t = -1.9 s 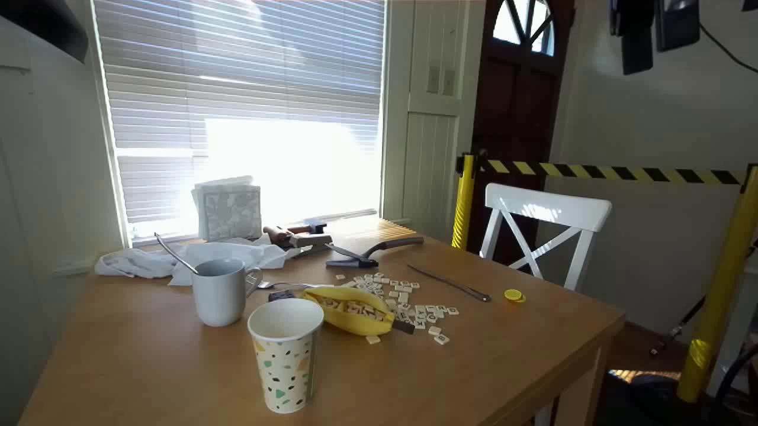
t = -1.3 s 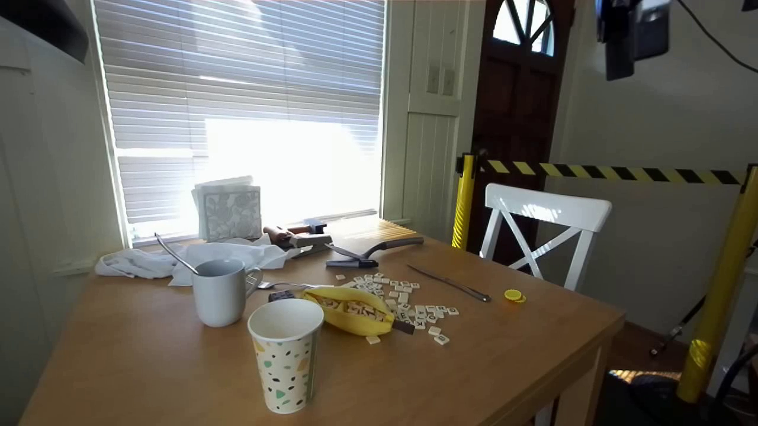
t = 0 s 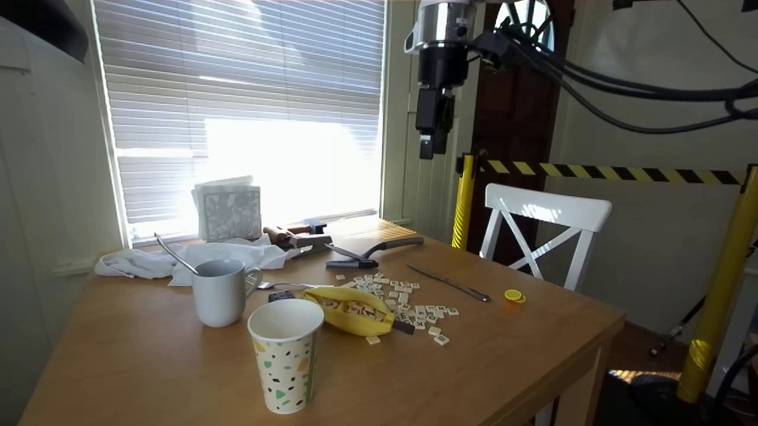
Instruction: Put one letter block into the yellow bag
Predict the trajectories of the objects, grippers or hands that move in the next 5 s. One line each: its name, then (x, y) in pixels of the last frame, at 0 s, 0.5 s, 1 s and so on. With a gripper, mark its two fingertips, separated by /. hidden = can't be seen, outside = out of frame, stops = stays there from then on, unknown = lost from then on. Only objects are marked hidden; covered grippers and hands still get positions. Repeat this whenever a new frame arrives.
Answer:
gripper: (440, 153)/(427, 158) (423, 169)/(413, 176) (421, 178)/(410, 186) (409, 200)/(395, 210) (403, 222)/(388, 233) (403, 223)/(387, 233) (396, 230)/(381, 242) (391, 248)/(380, 257) (387, 259)/(378, 267) (384, 266)/(376, 273) (381, 269)/(374, 275)

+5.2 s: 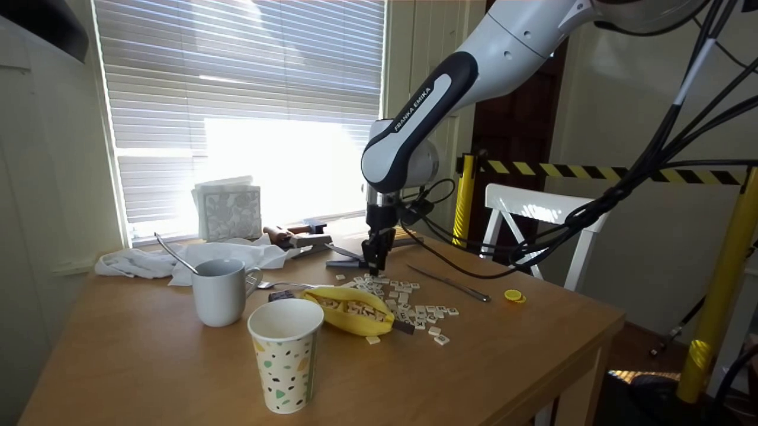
gripper: (381, 270)/(375, 275) (383, 272)/(376, 277) (384, 272)/(376, 277) (386, 269)/(376, 274) (386, 271)/(378, 275) (387, 271)/(378, 275) (393, 270)/(384, 273) (397, 268)/(387, 272) (394, 267)/(381, 270) (394, 270)/(383, 272) (394, 273)/(387, 274)

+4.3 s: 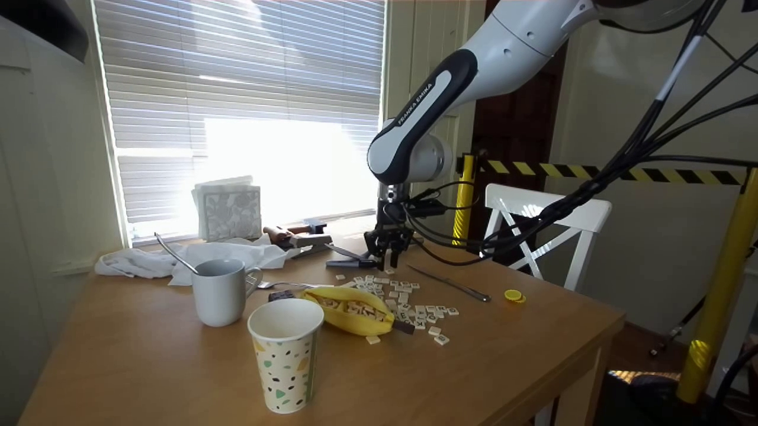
small cream letter tile: (388, 270) (383, 267) (378, 264) (343, 243) (323, 250) (350, 265) (383, 282) (368, 286) (353, 290) (352, 298) (352, 307)
gripper: (394, 268)/(381, 271) (395, 273)/(385, 275) (386, 269)/(379, 270) (347, 242)/(341, 243) (322, 251)/(318, 251) (356, 278)/(356, 276) (384, 288)/(387, 284) (361, 289)/(364, 286) (353, 292)/(358, 288) (344, 276)/(351, 269) (358, 210)/(353, 203)

